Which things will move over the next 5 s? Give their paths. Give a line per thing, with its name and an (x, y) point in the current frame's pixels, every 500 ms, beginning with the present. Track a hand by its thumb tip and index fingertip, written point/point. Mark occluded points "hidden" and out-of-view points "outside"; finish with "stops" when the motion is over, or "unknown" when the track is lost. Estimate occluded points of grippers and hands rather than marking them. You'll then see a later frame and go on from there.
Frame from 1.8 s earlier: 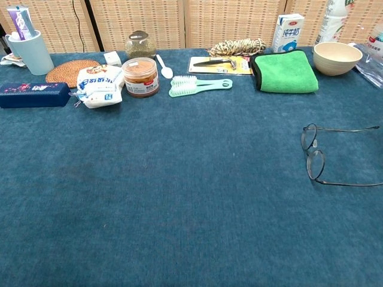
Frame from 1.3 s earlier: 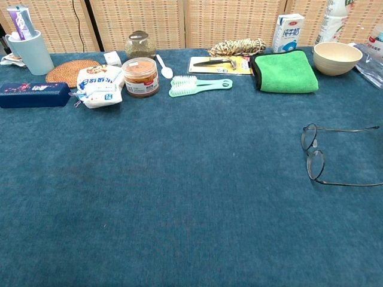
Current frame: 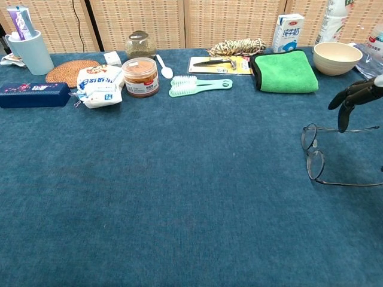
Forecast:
thin-framed eyeglasses: (333, 155) (333, 155) (326, 142) (329, 146) (333, 157) (334, 160) (334, 160) (338, 163) (349, 168) (353, 171) (353, 171)
right robot hand: (381, 169)/(342, 132) (371, 190)/(326, 155) (352, 206)/(303, 167) (355, 198)/(307, 158) (369, 180)/(322, 139) (357, 169)/(311, 133) (336, 160)/(293, 130) (360, 164)/(320, 139) (382, 167)/(350, 142) (378, 171)/(356, 143) (350, 165)/(310, 128)

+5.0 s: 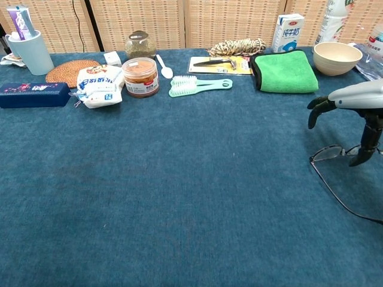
thin-framed eyeglasses: (353, 171) (353, 171) (347, 163) (344, 158) (344, 158) (344, 158) (344, 158) (344, 158) (344, 158) (339, 156) (330, 153)
right robot hand: (350, 165)/(310, 128) (314, 160)/(288, 123) (318, 143)/(294, 109) (323, 137)/(302, 104) (341, 142)/(312, 106) (374, 150)/(345, 112) (382, 159)/(363, 120) (382, 167)/(367, 128) (382, 172)/(363, 136) (378, 174)/(356, 141) (367, 174)/(348, 144)

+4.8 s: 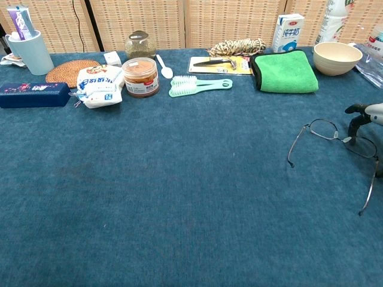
thin-framed eyeglasses: (336, 155) (321, 150) (320, 151) (311, 155) (310, 155) (307, 156) (297, 157) (294, 153) (301, 139) (305, 141) (306, 145)
right robot hand: (375, 175)/(352, 143) (356, 171)/(342, 145) (352, 170)/(344, 148) (344, 161)/(343, 141) (342, 161)/(330, 139) (335, 165)/(324, 142) (324, 161)/(317, 140) (319, 151)/(318, 137) (323, 138)/(321, 126) (328, 131)/(315, 110) (317, 142)/(289, 106)

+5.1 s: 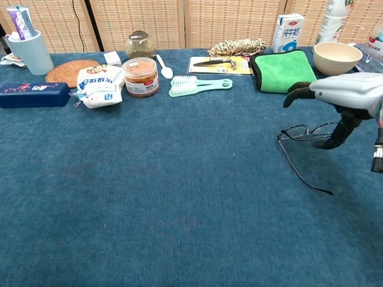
thin-framed eyeglasses: (306, 145) (306, 145) (307, 145) (313, 145) (336, 146) (341, 146) (341, 146) (341, 146) (340, 146) (341, 146) (345, 146)
right robot hand: (314, 145)/(285, 107) (292, 169)/(259, 128) (301, 161)/(271, 131) (316, 160)/(288, 135) (340, 163)/(311, 139) (335, 153)/(303, 122) (333, 159)/(305, 124) (333, 166)/(310, 128) (333, 171)/(313, 132) (335, 175)/(315, 135) (343, 172)/(326, 133)

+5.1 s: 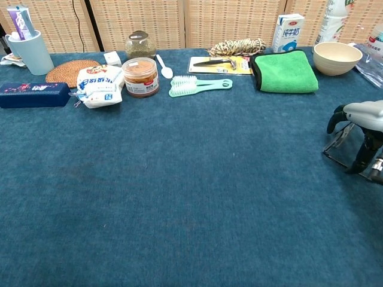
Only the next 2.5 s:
thin-framed eyeglasses: (347, 146) (350, 148) (357, 149) (345, 148) (347, 153) (347, 153)
right robot hand: (345, 172)/(329, 133) (349, 173)/(335, 143) (344, 166)/(339, 145) (343, 164)/(338, 142) (357, 154)/(343, 126) (367, 132)/(352, 102)

